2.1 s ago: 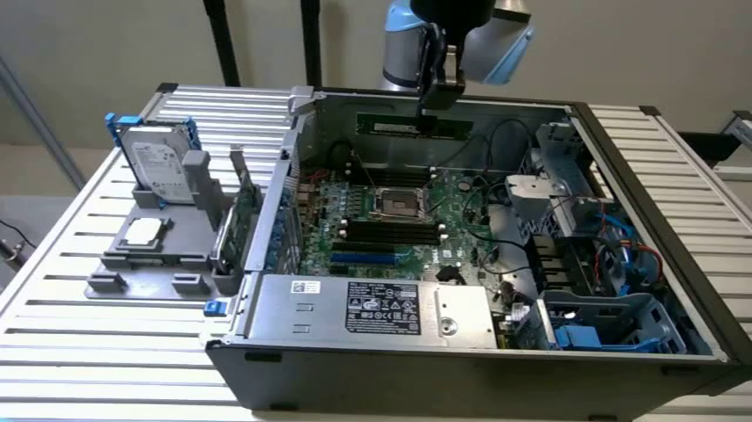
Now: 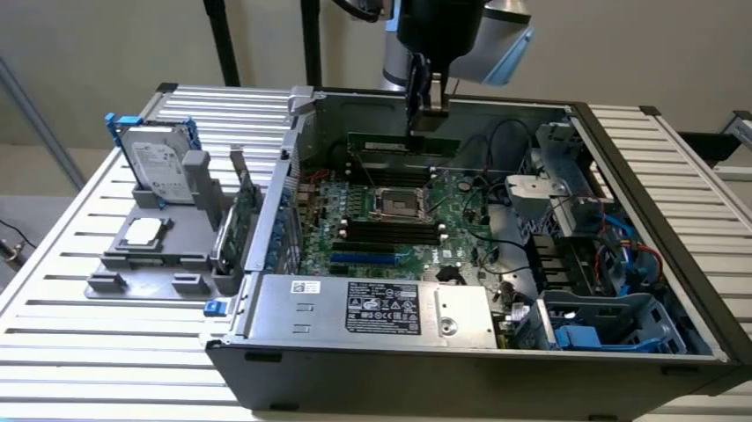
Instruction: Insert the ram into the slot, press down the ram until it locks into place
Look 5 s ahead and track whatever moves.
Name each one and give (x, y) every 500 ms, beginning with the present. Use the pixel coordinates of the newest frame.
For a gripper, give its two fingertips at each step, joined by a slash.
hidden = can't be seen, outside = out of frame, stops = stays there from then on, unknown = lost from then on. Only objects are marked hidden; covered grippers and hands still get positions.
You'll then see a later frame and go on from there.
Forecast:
green RAM stick: (403, 145) (402, 152) (401, 158) (400, 164) (399, 170) (399, 175) (398, 180) (397, 186) (397, 191) (397, 196) (396, 201)
gripper: (412, 144)/(412, 146) (410, 150)/(411, 152) (409, 157)/(410, 159) (408, 163)/(409, 165) (407, 169)/(408, 171) (406, 175)/(407, 177) (405, 180)/(406, 182) (405, 186)/(405, 188) (404, 191)/(404, 193) (403, 197)/(403, 199) (402, 203)/(403, 205)

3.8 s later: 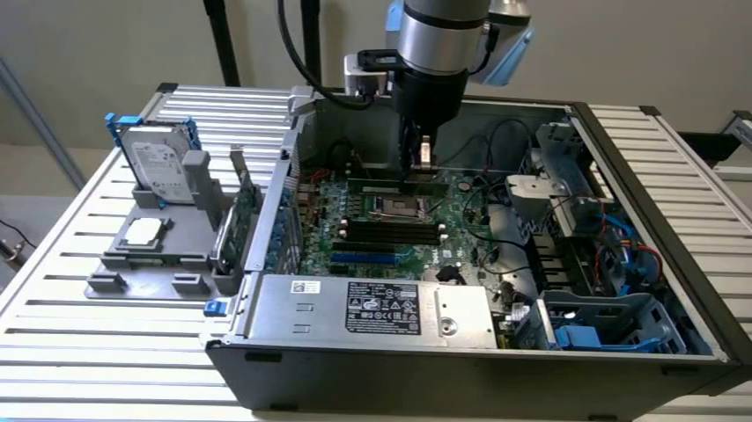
green RAM stick: (397, 189) (397, 194) (397, 199) (396, 204) (395, 211) (394, 216) (394, 219) stops
gripper: (404, 189)/(404, 191) (403, 194)/(404, 196) (402, 200)/(403, 202) (402, 206)/(402, 208) (401, 212)/(401, 214) (400, 217)/(401, 219) (399, 221)/(400, 223) stops

